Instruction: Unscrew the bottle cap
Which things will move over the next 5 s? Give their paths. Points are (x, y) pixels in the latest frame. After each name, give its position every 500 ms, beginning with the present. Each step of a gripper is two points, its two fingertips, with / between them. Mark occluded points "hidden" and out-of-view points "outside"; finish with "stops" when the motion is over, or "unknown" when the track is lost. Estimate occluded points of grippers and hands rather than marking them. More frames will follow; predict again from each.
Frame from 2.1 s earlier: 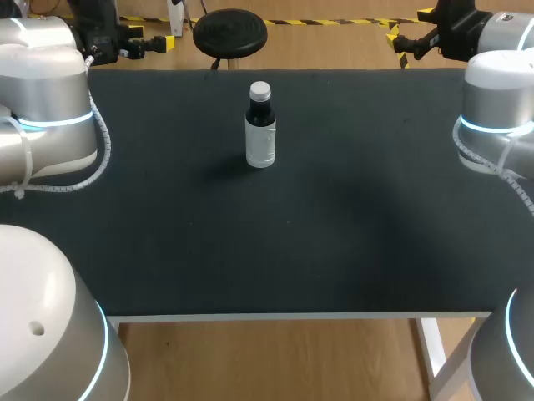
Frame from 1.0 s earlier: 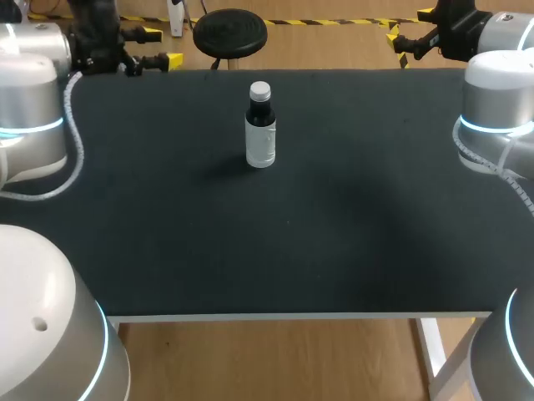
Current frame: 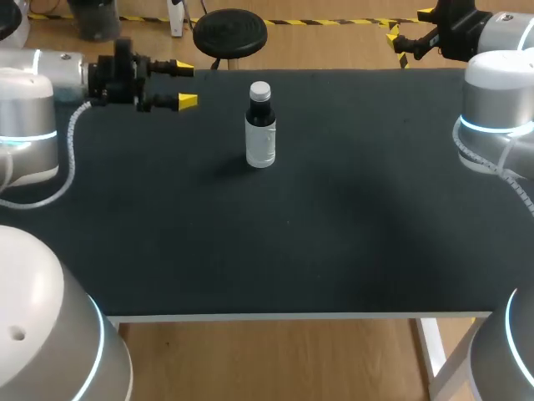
robot's left gripper: (195, 71)/(197, 96) (214, 80)/(213, 105) (229, 86)/(227, 112) (249, 91)/(246, 116) (260, 90)/(256, 115) (266, 92)/(261, 116) (268, 92)/(263, 117) (267, 96)/(264, 113) (267, 96)/(265, 107) stops

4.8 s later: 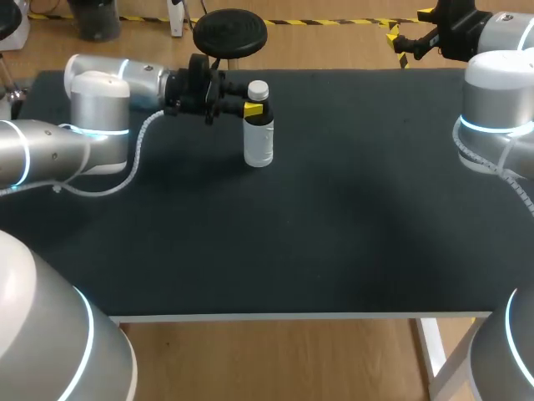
robot's right gripper: (387, 37)/(414, 16) (387, 37)/(414, 16) (386, 37)/(414, 16) (375, 56)/(391, 33) (355, 67)/(359, 44) (329, 70)/(328, 48) (295, 74)/(296, 52) (279, 80)/(281, 57) (269, 84)/(271, 61) (264, 91)/(266, 67) (258, 97)/(260, 73)

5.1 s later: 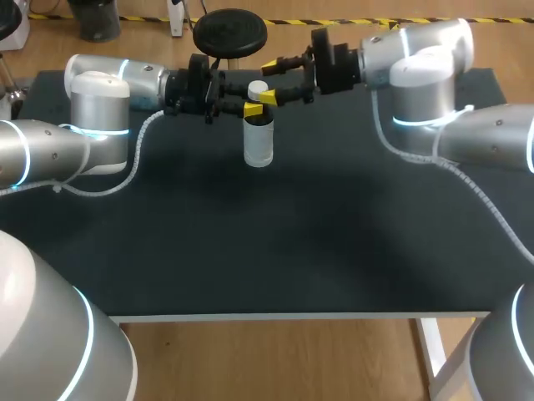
dark bottle with white label: (259, 131) (259, 131) (259, 131) (258, 132) (257, 131) (255, 131) (249, 130) stops
robot's right gripper: (257, 97)/(259, 74) (250, 100)/(253, 77) (250, 94)/(251, 84) (254, 95)/(252, 85) (259, 96)/(252, 85) (257, 99)/(246, 89) (265, 94)/(252, 85) (264, 82)/(254, 76) (286, 67)/(266, 46) (274, 79)/(260, 60) (269, 91)/(264, 72)

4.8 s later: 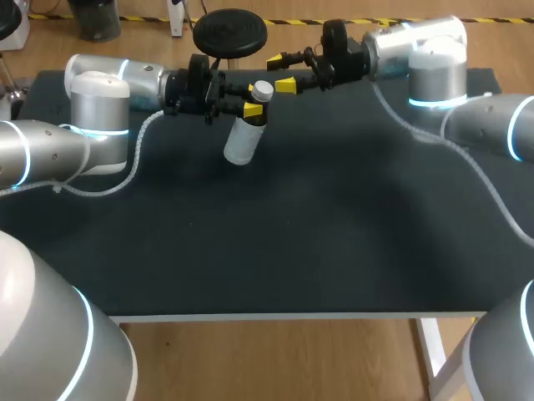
white bottle cap: (262, 91) (262, 91) (262, 91) (262, 91) (262, 91) (262, 91) (262, 91) (261, 90) (278, 89) (305, 88) (332, 86)
robot's right gripper: (273, 86)/(264, 68) (263, 94)/(266, 74) (255, 93)/(269, 74) (250, 93)/(269, 75) (251, 93)/(266, 80) (252, 92)/(260, 83) (253, 93)/(257, 82) (255, 95)/(253, 82) (262, 93)/(256, 80) (286, 73)/(279, 61) (326, 80)/(324, 71)

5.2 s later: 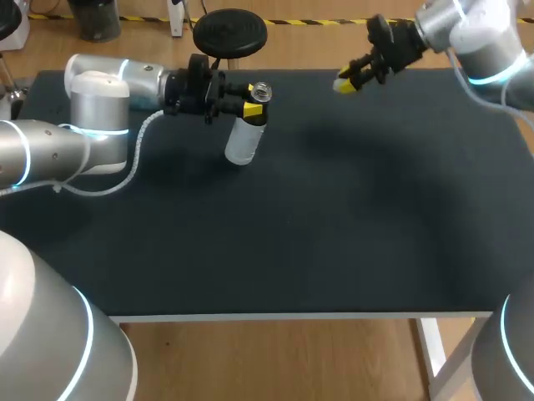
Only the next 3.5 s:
white bottle cap: (343, 85) (348, 99) (352, 113) (357, 126) stops
robot's left gripper: (265, 96)/(263, 107) (265, 96)/(263, 107) (265, 96)/(263, 107) (265, 96)/(263, 107) (259, 95)/(257, 106) (258, 96)/(256, 107) (259, 91)/(255, 111) (260, 88)/(255, 114)
robot's right gripper: (337, 91)/(338, 82) (350, 113)/(354, 104) (349, 124)/(356, 114) (348, 121)/(360, 104) stops

